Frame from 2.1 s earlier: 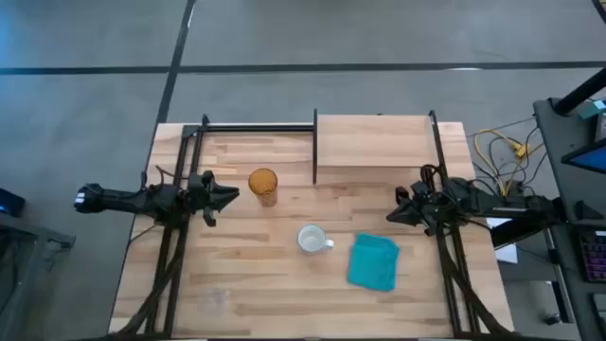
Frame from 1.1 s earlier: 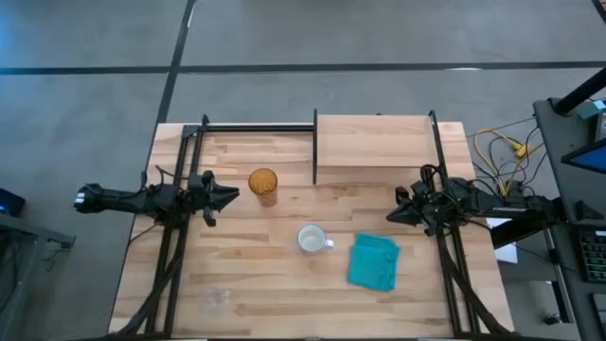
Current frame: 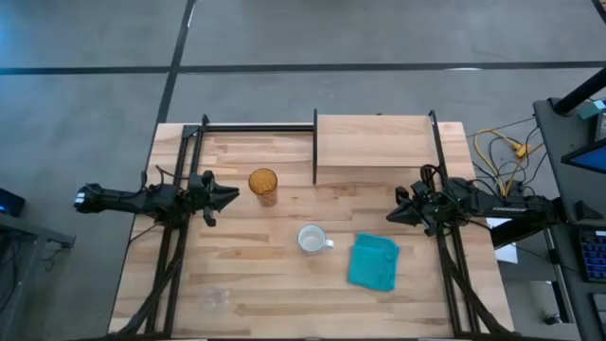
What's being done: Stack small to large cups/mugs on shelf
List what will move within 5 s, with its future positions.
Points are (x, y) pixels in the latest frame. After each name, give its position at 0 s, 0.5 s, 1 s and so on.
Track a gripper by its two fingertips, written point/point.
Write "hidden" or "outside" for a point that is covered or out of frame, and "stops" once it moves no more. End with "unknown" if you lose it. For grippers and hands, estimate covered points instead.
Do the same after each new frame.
robot's left gripper: (240, 192)/(240, 194) (240, 192)/(240, 194) (240, 192)/(240, 194) (240, 191)/(240, 194) (238, 187)/(239, 190) (226, 169)/(227, 172) (225, 151)/(226, 155) (219, 146)/(220, 150) (231, 160)/(231, 164) (238, 173)/(239, 177) (251, 184)/(252, 188)
robot's right gripper: (388, 219)/(387, 218) (388, 219)/(387, 218) (388, 219)/(387, 218) (387, 218)/(387, 217) (387, 209)/(386, 208) (405, 190)/(404, 189) (438, 158)/(437, 157) (475, 134)/(474, 132) (428, 145)/(427, 143) (403, 149)/(402, 148) (383, 154)/(383, 152)

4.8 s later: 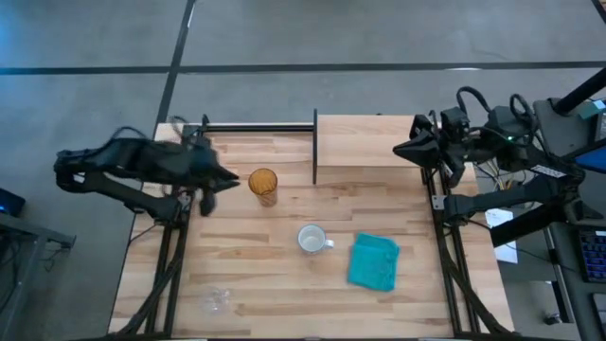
robot's left gripper: (244, 180)/(244, 183) (262, 188)/(262, 192) (270, 189)/(270, 193) (254, 214)/(255, 217) (222, 258)/(223, 262) (215, 293)/(217, 296) (229, 306)/(232, 308) (219, 314)/(222, 316) (215, 304)/(218, 306) (217, 306)/(221, 308) (220, 307)/(222, 308)
robot's right gripper: (393, 151)/(393, 150) (369, 165)/(369, 164) (358, 171)/(358, 170) (356, 175)/(355, 173) (356, 176)/(356, 173) stops

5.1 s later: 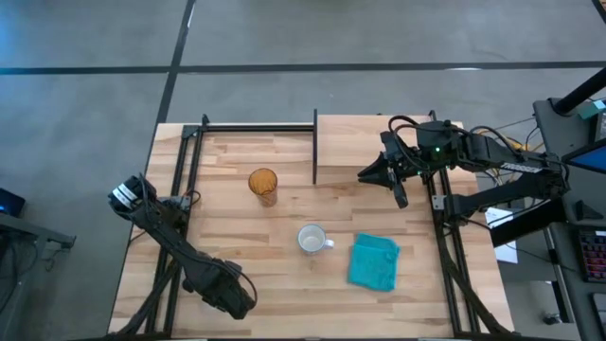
clear glass cup: hidden hidden (281, 214) (306, 168) (323, 142) (326, 137) stops
robot's left gripper: (221, 307)/(221, 307) (238, 296)/(238, 296) (276, 213)/(276, 213) (295, 162)/(295, 162) (317, 146)/(317, 146) stops
robot's right gripper: (358, 180)/(358, 176) (358, 179)/(357, 176) (359, 158)/(359, 155) (369, 143)/(371, 141) (357, 150)/(359, 148) (343, 147)/(344, 144) (348, 146)/(350, 141) (338, 139)/(343, 130) (331, 147)/(334, 140) (331, 143)/(332, 140) (334, 139)/(334, 139)

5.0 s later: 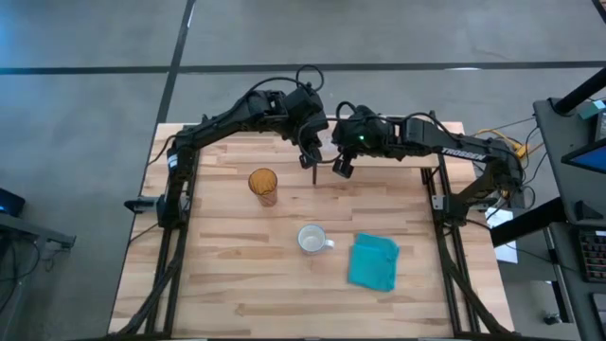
robot's left gripper: (320, 144)/(320, 144) (322, 136)/(323, 140) (314, 120)/(317, 127) (302, 106)/(305, 113) stops
robot's right gripper: (334, 139)/(334, 139) (342, 137)/(342, 137) (336, 133)/(336, 133) (342, 137)/(342, 136) (341, 143)/(341, 143) (339, 148)/(340, 147) (340, 142)/(340, 142) (344, 147)/(345, 146) (343, 149)/(344, 148) (342, 150)/(345, 147) (352, 148)/(355, 145)

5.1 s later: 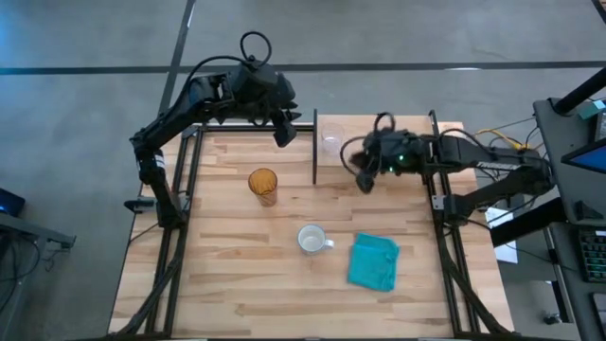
white patterned mug: (313, 240) (313, 240) (313, 240) (313, 239) (312, 239) (311, 239) (313, 233) (316, 224) (326, 203) (355, 173) (371, 150)
robot's right gripper: (348, 162)/(350, 159) (352, 215)/(353, 212) (343, 234)/(344, 231) (338, 245)/(339, 238) (326, 249)/(327, 242) (323, 249)/(323, 244) (323, 242)/(324, 239) (326, 235)/(327, 232) (333, 216)/(334, 212) (368, 187)/(369, 184) (378, 168)/(380, 166)

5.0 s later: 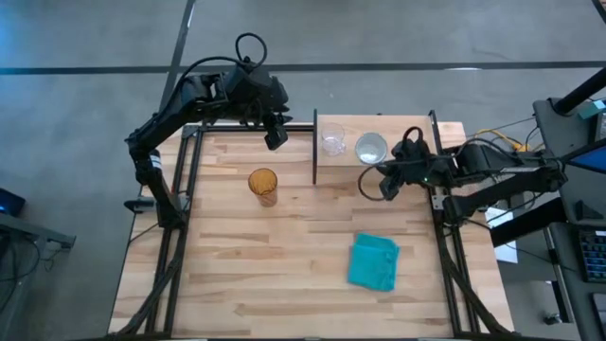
white patterned mug: (372, 149) (370, 142) (367, 138) (365, 135) (363, 135) (363, 136) (367, 136) stops
robot's right gripper: (378, 167)/(380, 164) (379, 154)/(382, 152) (372, 152)/(375, 150) (370, 149)/(372, 148) (366, 151)/(369, 150) (364, 150)/(367, 149) (368, 150)/(371, 149) (372, 147)/(375, 147) (371, 148)/(375, 146) (375, 150)/(379, 148) (375, 150)/(381, 147)

